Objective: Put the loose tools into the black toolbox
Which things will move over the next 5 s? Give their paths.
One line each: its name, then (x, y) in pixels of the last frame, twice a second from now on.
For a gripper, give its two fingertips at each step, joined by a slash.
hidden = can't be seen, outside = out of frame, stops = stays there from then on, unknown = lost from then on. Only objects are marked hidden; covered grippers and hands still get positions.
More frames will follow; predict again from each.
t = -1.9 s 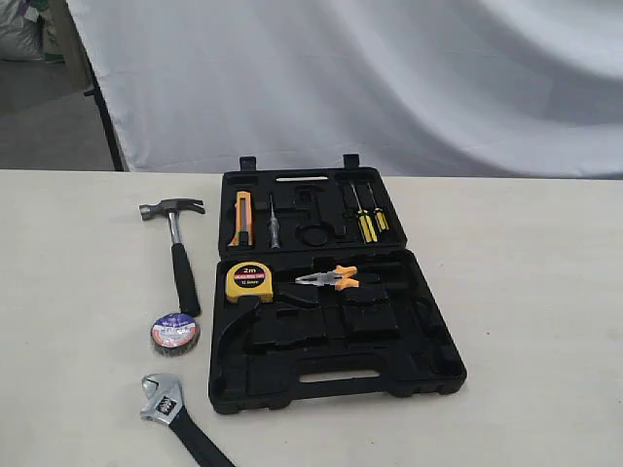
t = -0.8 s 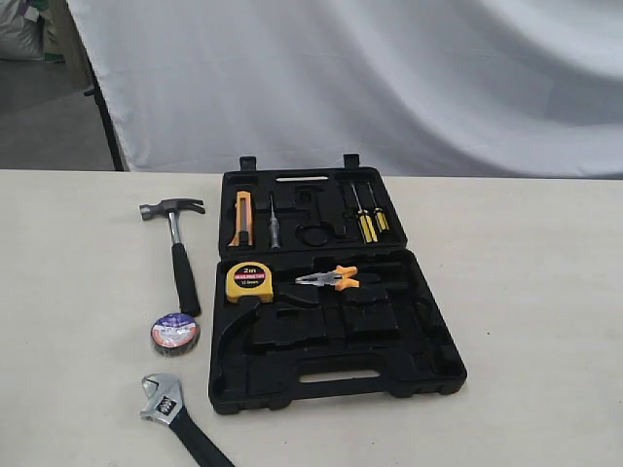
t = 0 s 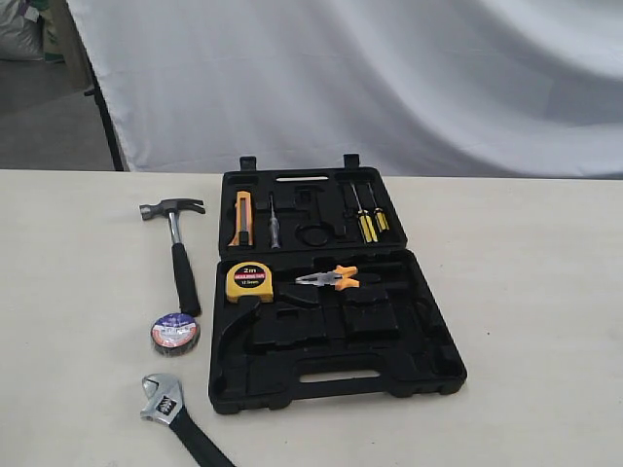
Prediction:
robot's right gripper: outside outside (440, 301)/(440, 301) (247, 372)/(247, 372) (76, 307)/(76, 307) (171, 251)/(171, 251) (114, 320)/(181, 283) (113, 333)/(181, 295) (123, 333)/(191, 291) (125, 343)/(189, 301) (141, 337)/(182, 310)

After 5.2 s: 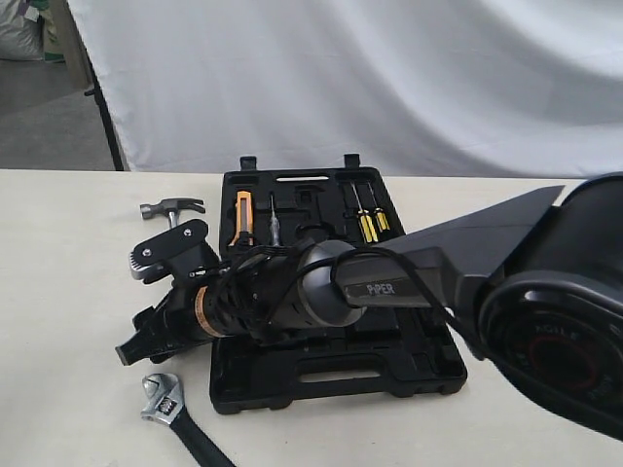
robot's right gripper: (141, 334)/(189, 305) (138, 335)/(192, 303) (138, 338)/(192, 306) (138, 338)/(192, 305) (133, 341)/(187, 309) (115, 366)/(170, 330) (109, 364)/(164, 330) (109, 354)/(163, 321) (106, 362)/(156, 323) (102, 357)/(151, 315) (110, 367)/(156, 322)

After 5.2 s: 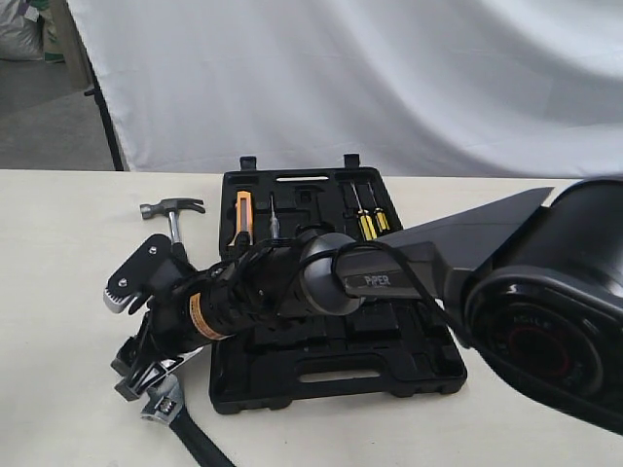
roll of electrical tape: hidden hidden (170, 185) hidden hidden hidden (316, 229) (316, 229) (316, 229) hidden hidden
robot's right gripper: (114, 368)/(154, 320) (97, 299)/(135, 264) (228, 181)/(265, 164) (298, 213)/(331, 200) (296, 215)/(328, 204) (293, 219)/(329, 208) (281, 177)/(327, 164) (291, 158)/(291, 158) (474, 145)/(474, 145) (314, 245)/(314, 245) (141, 404)/(188, 349)

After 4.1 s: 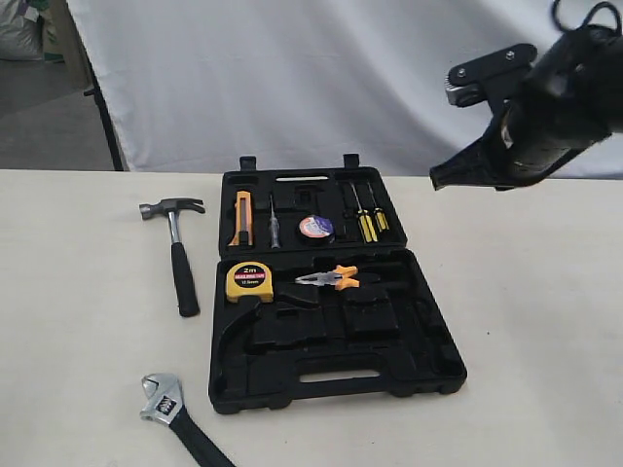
adjustable wrench: (186, 428) (186, 428) (186, 428) (187, 430) (190, 433) hidden (198, 445) (198, 445) (198, 445) (205, 455) (239, 453)
robot's right gripper: (495, 171)/(496, 171) (276, 287)/(280, 285) (136, 418)/(179, 359) (145, 438)/(182, 380) (144, 457)/(171, 408) (164, 429)/(174, 411) (190, 387)/(190, 387) (118, 425)/(172, 377) (128, 448)/(181, 401) (140, 450)/(176, 418) (177, 439)/(210, 403)

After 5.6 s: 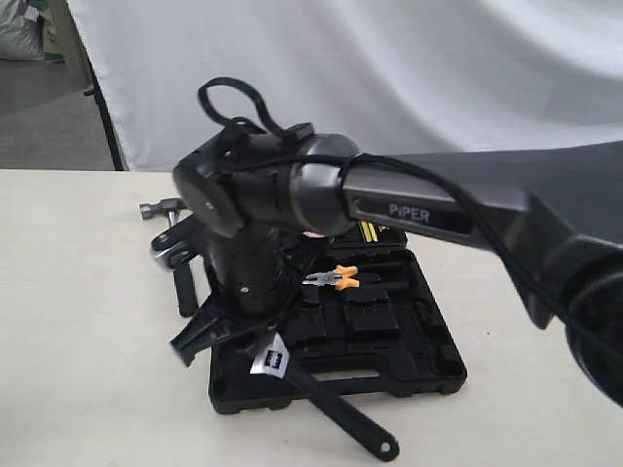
adjustable wrench: (316, 394) (322, 313) (349, 309) (347, 310) (344, 311) (341, 311) (340, 311) stops
robot's right gripper: (247, 350)/(277, 324) (252, 306)/(264, 273) (284, 316)/(290, 283) (278, 313)/(286, 280) (276, 312)/(285, 279) (295, 313)/(307, 262) (342, 238)/(343, 237) (330, 275)/(331, 274) (345, 297)/(345, 296) (343, 279)/(344, 278) (337, 301)/(337, 301)

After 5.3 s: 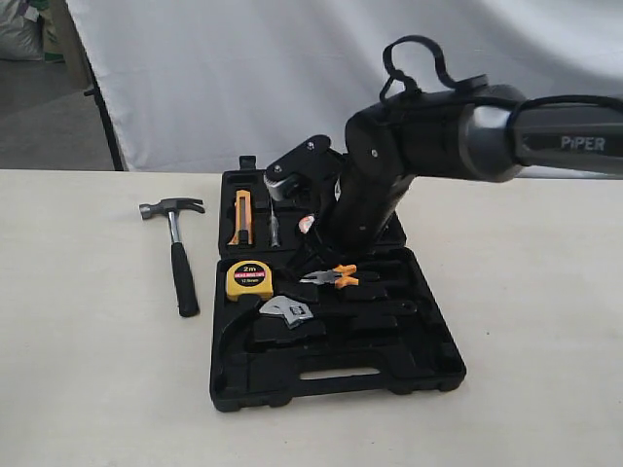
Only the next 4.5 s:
claw hammer: (178, 252) (178, 252) (178, 252) (178, 252) (178, 252) (146, 281) (118, 310) (149, 378) (185, 448) (182, 444)
robot's right gripper: (333, 257)/(333, 257) (333, 300)/(333, 300) (330, 306)/(330, 306) (240, 271)/(263, 263) (147, 279)/(197, 257) (160, 309)/(181, 295) (129, 344)/(153, 328) (168, 430)/(192, 407) outside outside

